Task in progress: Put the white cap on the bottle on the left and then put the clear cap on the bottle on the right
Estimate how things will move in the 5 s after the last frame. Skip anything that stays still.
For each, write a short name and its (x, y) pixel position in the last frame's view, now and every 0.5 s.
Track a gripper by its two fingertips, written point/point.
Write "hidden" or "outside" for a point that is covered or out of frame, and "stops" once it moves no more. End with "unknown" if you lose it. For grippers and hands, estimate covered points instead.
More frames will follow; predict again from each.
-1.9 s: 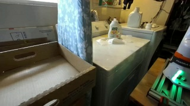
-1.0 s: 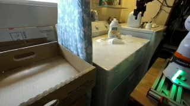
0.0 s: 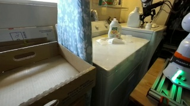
white cap: (148, 26) (148, 26) (148, 26) (148, 26) (148, 26) (146, 25) (144, 21) (140, 15) (134, 12) (120, 8) (118, 9)
gripper: (151, 20)/(144, 23) (154, 20)/(145, 23) (152, 23)/(144, 24) (152, 25)/(144, 25) (152, 25)/(144, 25) (150, 24)/(144, 25) (147, 18)/(141, 18) (143, 13)/(138, 13) (136, 11)/(132, 10) (123, 7)/(119, 6) (120, 9)/(118, 8)

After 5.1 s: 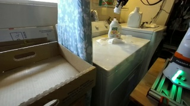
white cap: (118, 10) (117, 12) (117, 14) (116, 15) (116, 17) (116, 18) (116, 18) (115, 19) stops
gripper: (120, 9)/(117, 8) (118, 12)/(116, 11) (118, 12)/(117, 12) (117, 14)/(116, 15) (117, 15)/(116, 16) (117, 16)/(115, 17) (117, 17)/(115, 17) (117, 19)/(115, 19) stops

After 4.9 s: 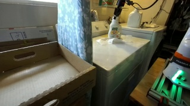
gripper: (117, 19)/(115, 19) (118, 19)/(115, 20) (120, 15)/(117, 15) (127, 11)/(123, 11) (128, 12)/(125, 11) (131, 20)/(128, 19) (134, 25)/(129, 26) (135, 31)/(130, 32) (132, 33)/(127, 35) (131, 35)/(126, 37) (130, 37)/(126, 38)

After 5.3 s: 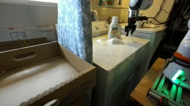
clear cap: (129, 38) (134, 31) (139, 27) (146, 20) (145, 17) (141, 10) (138, 7) (137, 6) (137, 4) (137, 5) (137, 6)
gripper: (131, 35)/(127, 36) (136, 28)/(132, 29) (141, 26)/(136, 27) (150, 17)/(144, 17) (149, 17)/(143, 17) (145, 8)/(139, 7) (140, 6)/(134, 4) (139, 4)/(134, 2) (140, 4)/(136, 2) (140, 5)/(137, 2) (140, 7)/(137, 4)

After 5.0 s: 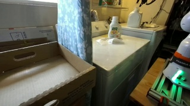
gripper: (140, 7)/(137, 4) (140, 7)/(137, 5) (140, 7)/(137, 5) (140, 7)/(137, 5) (140, 8)/(137, 6) (141, 9)/(137, 6) (142, 9)/(138, 7) (143, 7)/(139, 4) stops

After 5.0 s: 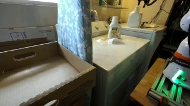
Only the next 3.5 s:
gripper: (144, 8)/(139, 6) (144, 8)/(139, 6) (143, 9)/(138, 6) (142, 9)/(137, 6) (143, 5)/(137, 2) outside outside outside

